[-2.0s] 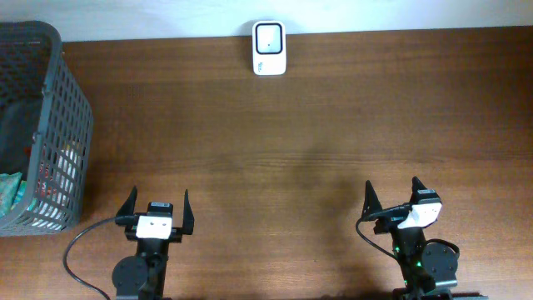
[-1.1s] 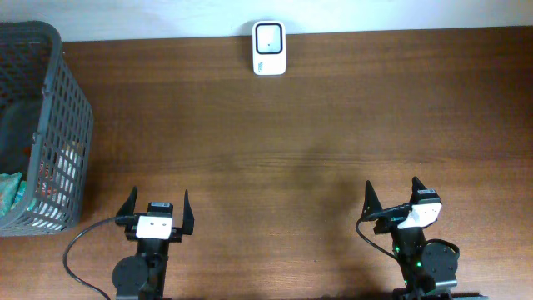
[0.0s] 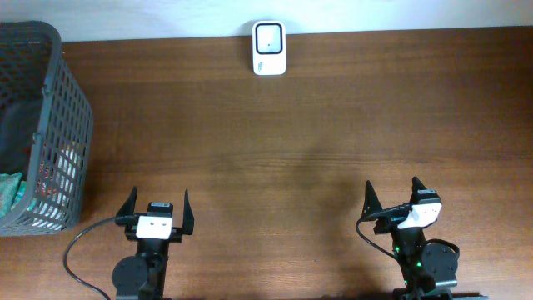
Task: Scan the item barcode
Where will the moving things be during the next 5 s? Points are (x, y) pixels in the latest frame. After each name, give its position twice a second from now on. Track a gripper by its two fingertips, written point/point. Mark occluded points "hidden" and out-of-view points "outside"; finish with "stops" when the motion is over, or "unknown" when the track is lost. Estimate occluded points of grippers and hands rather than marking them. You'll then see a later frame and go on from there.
robot's left gripper: (138, 189)/(184, 192) (138, 189)/(184, 192) (138, 189)/(184, 192) (138, 189)/(184, 192) (136, 191)/(196, 207) (58, 141)/(147, 151) (126, 44)/(193, 83) outside/(21, 23) outside/(2, 102) outside/(26, 138) (4, 188)/(39, 158)

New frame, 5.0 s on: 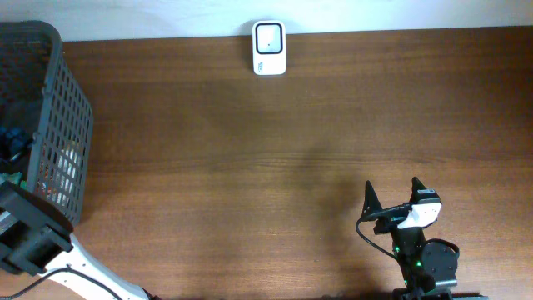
red candy bar: (41, 175) (41, 175) hidden (7, 140) (87, 127) (192, 119) (297, 111) (303, 139) (305, 150) stops
robot's left gripper: (5, 188)/(39, 157) (32, 179)/(62, 155) (52, 178)/(56, 175) (11, 136)/(11, 136) outside (184, 2)/(184, 2) (293, 87)/(295, 86) (278, 117)/(289, 115) (214, 58)/(247, 55) outside outside/(6, 147)

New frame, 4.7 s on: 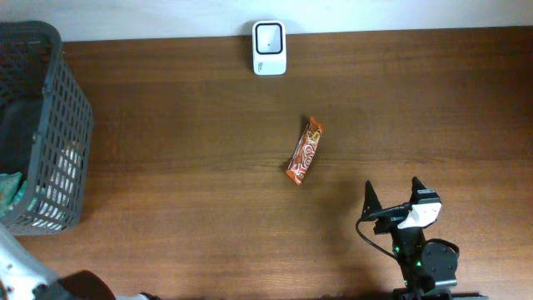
white tube with gold cap: (60, 185) (60, 185) (57, 184) (54, 182) (48, 174) (7, 72) (87, 77) (186, 98) (279, 120) (287, 139) (295, 157)
robot's left gripper: outside outside/(34, 165) (49, 181)/(80, 179) (60, 186)/(76, 184) (49, 171)/(49, 170) outside outside (197, 5)/(198, 4) (285, 109)/(286, 109) (289, 143)/(290, 143) (297, 154)/(299, 154)

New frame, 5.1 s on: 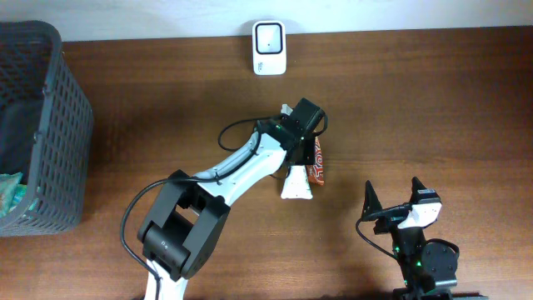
red candy bar: (315, 153) (321, 151) (328, 148) stops
white tube with gold cap: (297, 160) (296, 153) (295, 146) stops
robot's left gripper: (297, 153)/(299, 153) (288, 143)/(304, 142) (263, 91)/(291, 89) outside/(16, 19) outside outside/(15, 180) outside/(22, 202) outside/(19, 197) outside/(16, 206) (7, 213)/(7, 212) outside

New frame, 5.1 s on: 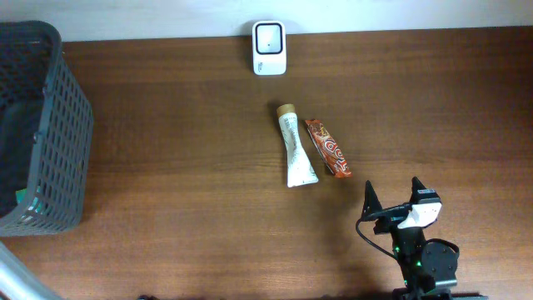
teal wipes packet: hidden hidden (264, 90) (274, 126) (269, 142) stops
robot's left gripper: outside (160, 24)/(160, 24) (277, 122)/(278, 122) (277, 142)/(278, 142) (271, 151)/(280, 148) (229, 70)/(255, 65) outside outside (10, 204)/(42, 194) (39, 207)/(49, 204) outside

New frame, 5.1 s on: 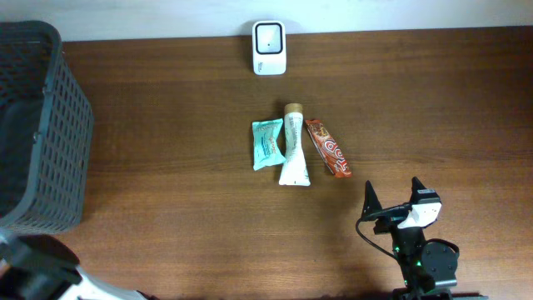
white tube with gold cap: (294, 145) (294, 145) (294, 145) (294, 145) (294, 145) (294, 145) (287, 145) (276, 144) stops
teal wipes packet: (267, 144) (267, 144) (267, 144) (267, 144) (267, 144) (267, 144) (262, 145) (252, 146) stops
small green tissue pack: hidden (43, 4) (257, 103) (278, 140) (283, 141) (285, 141) (283, 144) (273, 142) (284, 142) (297, 145) (297, 145)
robot's left gripper: outside outside (256, 95)/(260, 95) (278, 134)/(282, 135) (287, 136)/(300, 137) (274, 132)/(287, 131) (283, 143)/(298, 141) (263, 140)/(278, 138) (277, 136)/(297, 134) (283, 113)/(305, 110) (248, 88)/(287, 81)

